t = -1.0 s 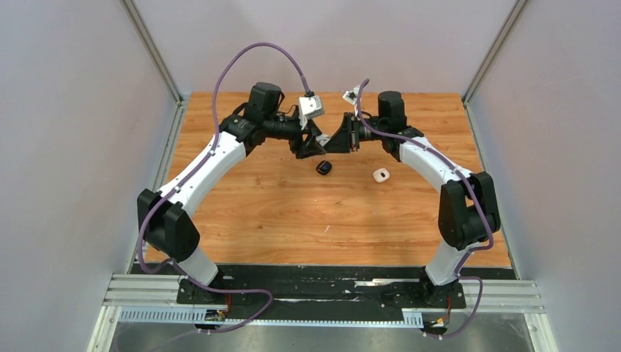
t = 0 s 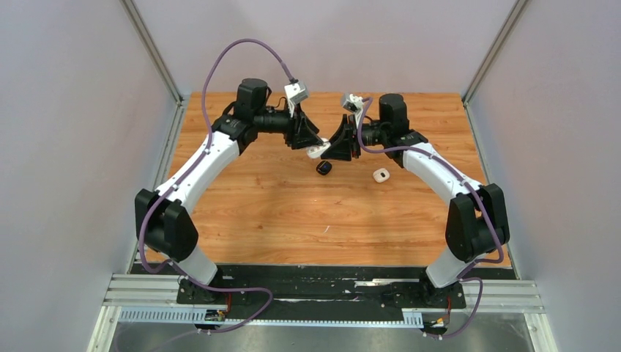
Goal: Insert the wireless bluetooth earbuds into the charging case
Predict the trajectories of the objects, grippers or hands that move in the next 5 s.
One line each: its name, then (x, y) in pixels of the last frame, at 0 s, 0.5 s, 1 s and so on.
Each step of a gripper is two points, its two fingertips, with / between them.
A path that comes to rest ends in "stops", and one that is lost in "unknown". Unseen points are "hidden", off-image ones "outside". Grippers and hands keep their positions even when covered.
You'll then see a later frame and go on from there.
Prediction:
robot's left gripper: (318, 131)/(322, 141) (324, 129)/(327, 141) (318, 140)/(321, 156) (319, 139)/(323, 155) (314, 128)/(319, 140) (312, 126)/(318, 139) (316, 131)/(320, 146) (314, 128)/(319, 143) (318, 131)/(322, 149) stops

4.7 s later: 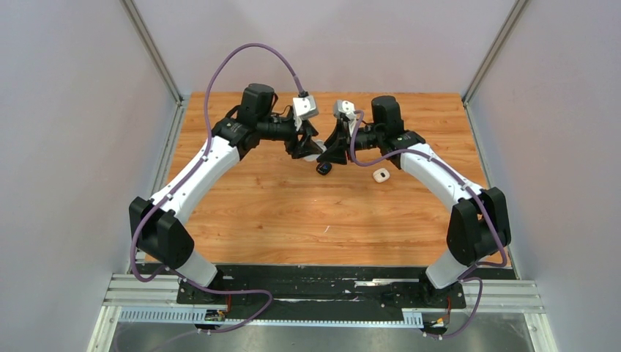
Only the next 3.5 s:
white earbud charging case: (314, 152) (314, 152) (313, 153) (313, 150) (314, 143) (318, 142) (330, 160) (341, 181)
robot's left gripper: (317, 134)/(321, 149) (316, 137)/(320, 151) (314, 134)/(318, 146) (314, 133)/(318, 149) (314, 137)/(317, 156) (319, 142)/(320, 162) (284, 106)/(299, 125) (276, 136)/(295, 146)
robot's right gripper: (316, 159)/(316, 153) (316, 160)/(315, 154) (315, 160)/(315, 154) (316, 159)/(315, 153) (316, 153)/(316, 148) (317, 144)/(318, 141) (338, 169)/(340, 168) (340, 182)/(355, 180)

